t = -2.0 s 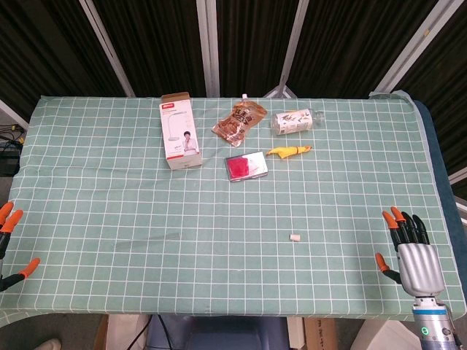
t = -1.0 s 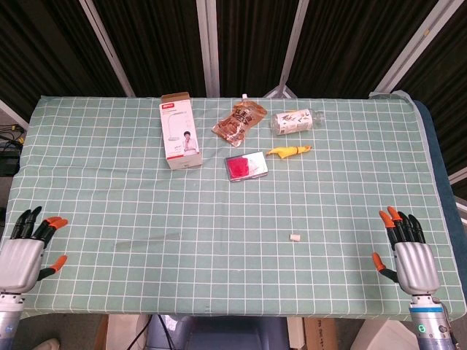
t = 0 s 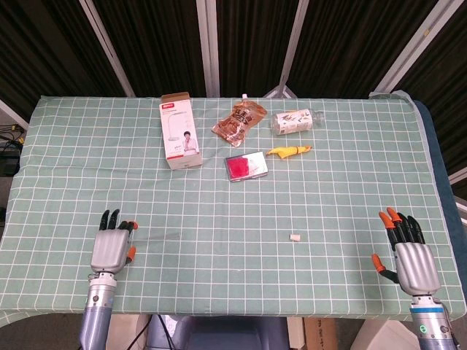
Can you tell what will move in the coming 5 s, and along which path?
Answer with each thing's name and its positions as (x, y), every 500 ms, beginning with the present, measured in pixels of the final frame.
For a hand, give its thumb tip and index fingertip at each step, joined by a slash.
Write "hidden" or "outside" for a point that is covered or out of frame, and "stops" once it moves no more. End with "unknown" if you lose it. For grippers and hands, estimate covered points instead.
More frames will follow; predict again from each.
clear glass test tube: (147, 241) (147, 241) (147, 241) (148, 237) (153, 228) (161, 217) (165, 208) (165, 201) (166, 197) stops
left robot hand: (134, 248)/(136, 227) (137, 248)/(140, 231) (139, 248)/(141, 235) (141, 245)/(142, 234) (144, 237)/(147, 226) (152, 224)/(157, 213) (156, 213)/(163, 203) (155, 206)/(162, 195) (154, 201)/(162, 192) stops
right robot hand: (374, 255)/(380, 213) (374, 255)/(380, 213) (374, 255)/(380, 213) (374, 255)/(381, 213) (374, 255)/(381, 213) (368, 254)/(373, 212) (348, 249)/(350, 213) (320, 244)/(320, 222) (305, 244)/(303, 229) (301, 245)/(299, 233) (300, 243)/(298, 233)

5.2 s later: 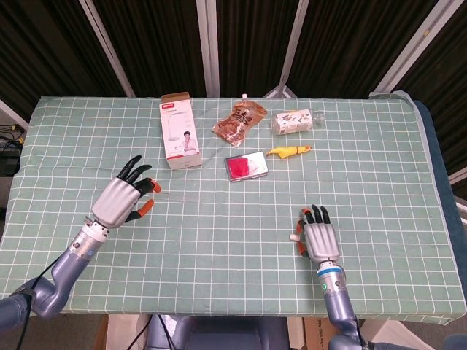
clear glass test tube: (163, 196) (163, 195) (190, 197) (209, 194) (211, 191) (211, 190) (214, 192) (215, 192) (217, 194) stops
small white stopper: (295, 238) (296, 238) (299, 206) (292, 179) (286, 170) hidden (261, 179) (260, 181) (259, 182) stops
left robot hand: (152, 201)/(158, 191) (152, 200)/(158, 190) (180, 203)/(186, 193) (200, 200)/(206, 190) (203, 198)/(208, 187) (203, 197)/(207, 187) (207, 198)/(210, 188) (208, 199)/(212, 189) (210, 201)/(214, 191) (212, 202)/(216, 191) (213, 202)/(217, 192)
right robot hand: (299, 243)/(298, 233) (301, 243)/(300, 233) (303, 211)/(303, 201) (297, 184)/(295, 174) (284, 178)/(279, 169) (272, 182)/(266, 173) (267, 184)/(261, 174) (266, 186)/(259, 176) (265, 187)/(258, 177) stops

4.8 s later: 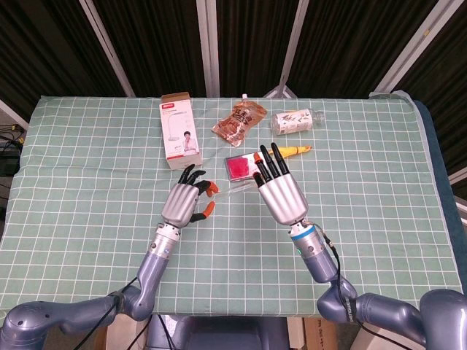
clear glass test tube: (220, 195) (221, 195) (222, 195) (223, 195) (225, 195) (225, 195) (223, 196) (217, 205) (205, 216) (201, 219) (201, 219)
small white stopper: (258, 184) (258, 185) (257, 187) (256, 188) (257, 189) (257, 189) (256, 189) (248, 202) (235, 216) (232, 219) (232, 219)
left robot hand: (213, 202)/(217, 192) (214, 203)/(217, 192) (215, 203)/(218, 193) (217, 203)/(220, 192) (218, 203)/(223, 193) (218, 202)/(222, 192) (216, 203)/(220, 192) (206, 211)/(211, 201) (194, 221)/(200, 211) (186, 226)/(193, 203) (146, 235)/(150, 190)
right robot hand: (263, 190)/(256, 179) (263, 190)/(256, 179) (261, 192)/(255, 180) (260, 193)/(254, 182) (261, 193)/(255, 182) (262, 194)/(252, 178) (270, 196)/(251, 161) (286, 193)/(271, 154) (292, 188)/(279, 150) (301, 192)/(290, 154) (330, 216)/(325, 177)

